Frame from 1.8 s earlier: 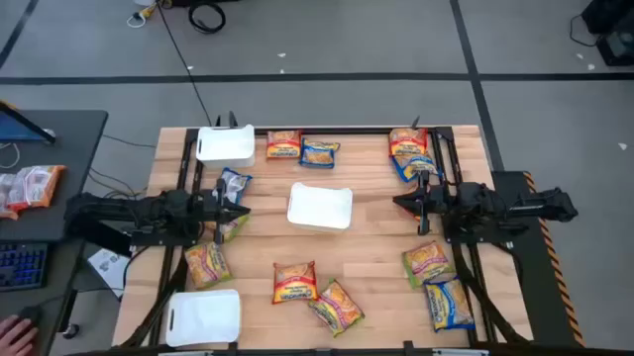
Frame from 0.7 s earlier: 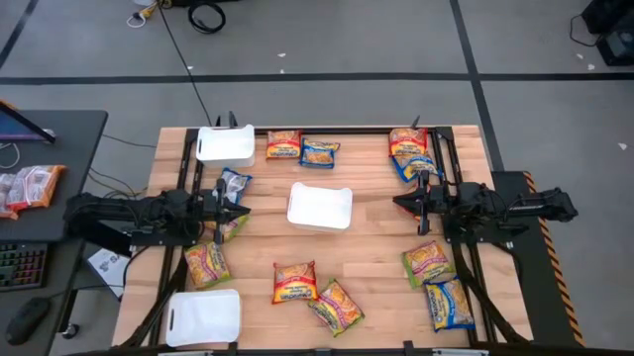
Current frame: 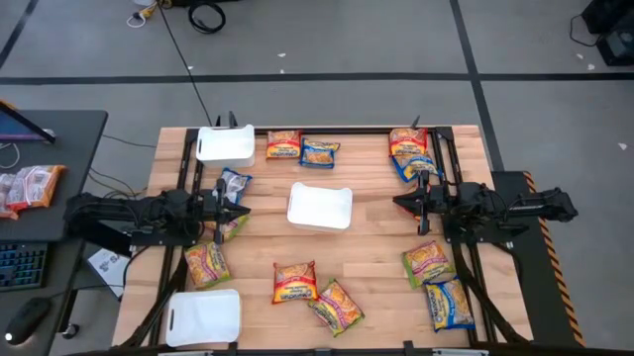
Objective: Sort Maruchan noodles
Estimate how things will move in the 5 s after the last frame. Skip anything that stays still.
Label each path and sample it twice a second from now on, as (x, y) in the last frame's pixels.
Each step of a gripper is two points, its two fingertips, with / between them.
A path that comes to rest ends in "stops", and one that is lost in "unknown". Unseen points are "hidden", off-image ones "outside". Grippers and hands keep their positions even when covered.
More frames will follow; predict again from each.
red noodle packet: (418, 206) (418, 206) (418, 206) hidden hidden hidden hidden (413, 236) (401, 241) (384, 239) (376, 227)
robot's left gripper: (252, 210)/(251, 212) (252, 210)/(251, 212) (252, 210)/(251, 212) (252, 210)/(251, 212) (252, 210)/(251, 211) (252, 210)/(251, 212) (251, 200)/(251, 201) (250, 202)/(250, 203) (245, 195)/(245, 196) (235, 191)/(234, 192) (250, 208)/(250, 209)
robot's right gripper: (392, 199)/(392, 197) (392, 199)/(392, 197) (400, 186)/(400, 184) (398, 190)/(398, 190) (421, 203)/(421, 203) (425, 210)/(425, 210) (410, 249)/(410, 249) (407, 238)/(407, 237) (423, 235)/(423, 234) (394, 225)/(395, 225) (396, 218)/(399, 216)

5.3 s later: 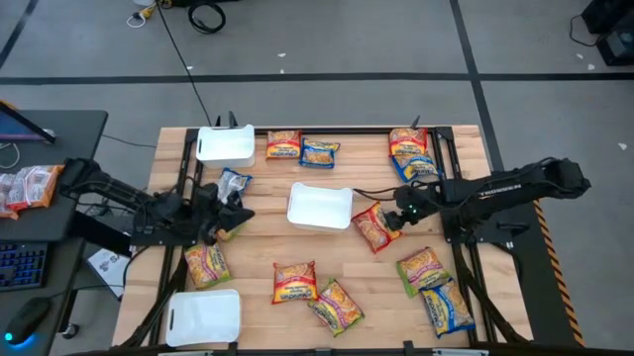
red noodle packet: (376, 227) (373, 227) (372, 219) (358, 215) (344, 212) (343, 208) (350, 203) (358, 199) (365, 198) (358, 198) (343, 197)
white plastic bin: (320, 207) (320, 207) (320, 207) (319, 208) (318, 209) (322, 208) (328, 206) (333, 204) (344, 203) (349, 200) (350, 195)
robot's left gripper: (256, 213)/(255, 214) (261, 197)/(261, 199) (267, 188)/(268, 190) (276, 206)/(278, 208) (269, 227)/(270, 232) (280, 210)/(280, 215) (293, 218)/(293, 223) (308, 218)/(308, 223) (287, 193)/(288, 198) (275, 170)/(277, 175) (269, 168)/(271, 173)
robot's right gripper: (385, 225)/(398, 221) (380, 225)/(385, 221) (381, 212)/(381, 211) (366, 187)/(366, 187) (342, 204)/(342, 204) (357, 202)/(357, 202) (357, 198)/(357, 198) (361, 188)/(361, 188) (363, 195)/(364, 195) (358, 187)/(359, 187) (349, 189)/(350, 189)

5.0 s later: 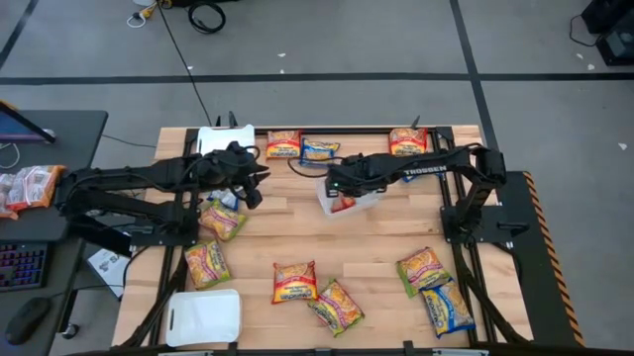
red noodle packet: (343, 197) (337, 202) (324, 207) (317, 213) stops
red noodle packet: (408, 142) (408, 142) (408, 142) (408, 142) (408, 142) (408, 142) (408, 142) (408, 142) (382, 159) (384, 194) (384, 196)
white plastic bin: (350, 195) (350, 199) (343, 203) (336, 209) (340, 224) stops
robot's left gripper: (269, 168)/(271, 173) (277, 179)/(279, 184) (286, 210)/(288, 214) (304, 210)/(306, 214) (302, 195)/(304, 199) (287, 184)/(289, 188) (285, 188)/(287, 192) (270, 194)/(272, 197) (279, 192)/(281, 196) (280, 198)/(282, 201) (278, 199)/(279, 203)
robot's right gripper: (349, 189)/(350, 189) (329, 198)/(330, 198) (324, 204)/(324, 204) (309, 221)/(310, 221) (307, 218)/(310, 217) (323, 202)/(333, 198) (383, 152)/(401, 147) (400, 149)/(415, 148) (381, 163)/(393, 157) (374, 193)/(387, 188) (395, 207)/(409, 209)

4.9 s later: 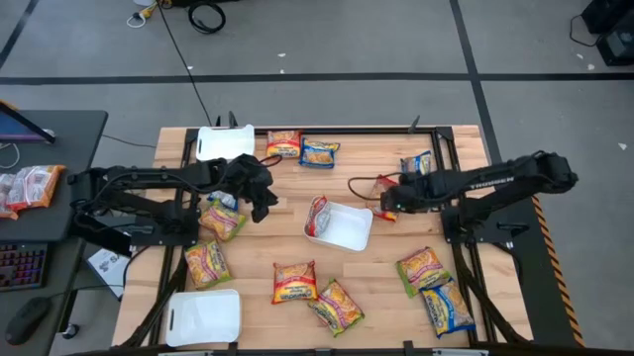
red noodle packet: (317, 217) (317, 217) (317, 217) (319, 217) (326, 217) (332, 217) (317, 214) (303, 212) (312, 209) (326, 207) (334, 204)
red noodle packet: (384, 198) (382, 191) (377, 185) (370, 189) (362, 203) (355, 217) (347, 217) (339, 218) (349, 212) (364, 205) (373, 200)
white plastic bin: (339, 225) (339, 225) (339, 225) (341, 224) (347, 221) (353, 219) (340, 219) (327, 219) (334, 215) (347, 210) (356, 205)
robot's left gripper: (278, 198)/(279, 202) (267, 227)/(267, 231) (281, 209)/(282, 213) (285, 210)/(286, 214) (299, 217)/(299, 222) (322, 230)/(323, 235) (316, 225)/(316, 230) (275, 214)/(276, 219) (289, 217)/(290, 222) (316, 222)/(317, 227) (296, 184)/(297, 190)
robot's right gripper: (393, 205)/(408, 206) (386, 203)/(399, 207) (384, 198)/(385, 198) (379, 188)/(379, 188) (362, 225)/(362, 225) (367, 217)/(367, 217) (352, 218)/(352, 218) (347, 218)/(347, 218) (367, 214)/(367, 214) (377, 204)/(377, 204) (385, 201)/(385, 201)

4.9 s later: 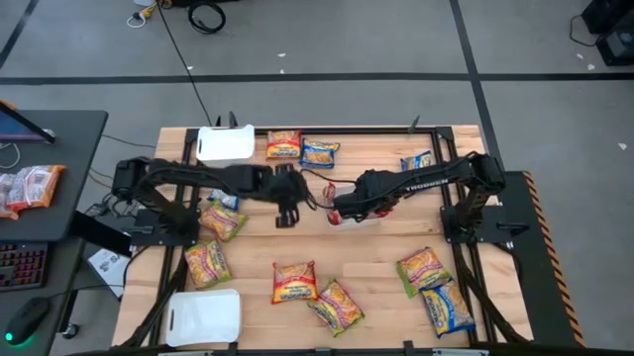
red noodle packet: (283, 144) (283, 144) hidden hidden hidden (302, 161) (343, 172) (358, 192) (351, 202) stops
robot's left gripper: (300, 193)/(300, 198) (288, 148)/(293, 156) (286, 149)/(289, 163) (284, 152)/(286, 163) (281, 161)/(281, 162) (291, 160)/(292, 160) (342, 169)/(342, 169) (360, 192)/(360, 192) (342, 198)/(342, 198) (334, 208)/(336, 209) (309, 198)/(314, 207)
robot's right gripper: (384, 201)/(384, 201) (379, 203)/(382, 201) (364, 192)/(378, 184) (368, 186)/(383, 178) (370, 184)/(384, 175) (400, 201)/(411, 188) (415, 220)/(419, 206) (402, 220)/(408, 206) (402, 222)/(409, 210) stops

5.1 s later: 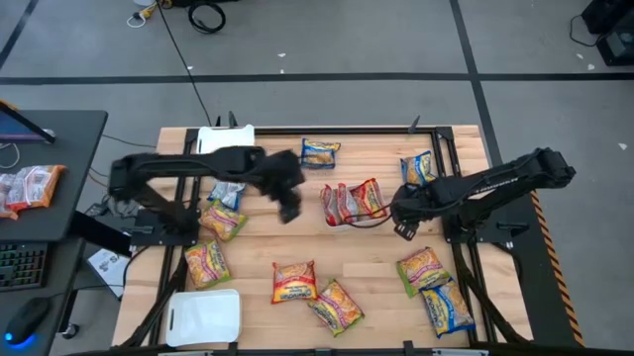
red noodle packet: (294, 282) (294, 282) (294, 282) (294, 282) (294, 282) (294, 282) (294, 282) (294, 279) (291, 277) (280, 263) (275, 260)
robot's left gripper: (295, 200)/(299, 210) (277, 241)/(276, 254) (272, 250)/(273, 263) (260, 250)/(264, 262) (243, 265)/(245, 279) (253, 250)/(254, 264) (260, 247)/(260, 261) (252, 249)/(252, 263) (241, 257)/(241, 271) (234, 250)/(234, 264) (213, 260)/(213, 273)
robot's right gripper: (405, 219)/(413, 207) (382, 209)/(391, 197) (339, 261)/(344, 246) (308, 306)/(308, 287) (292, 332)/(297, 315) (295, 313)/(308, 305) (304, 286)/(316, 278) (301, 247)/(311, 236) (302, 303)/(314, 295) (290, 262)/(301, 252) (281, 264)/(294, 258)

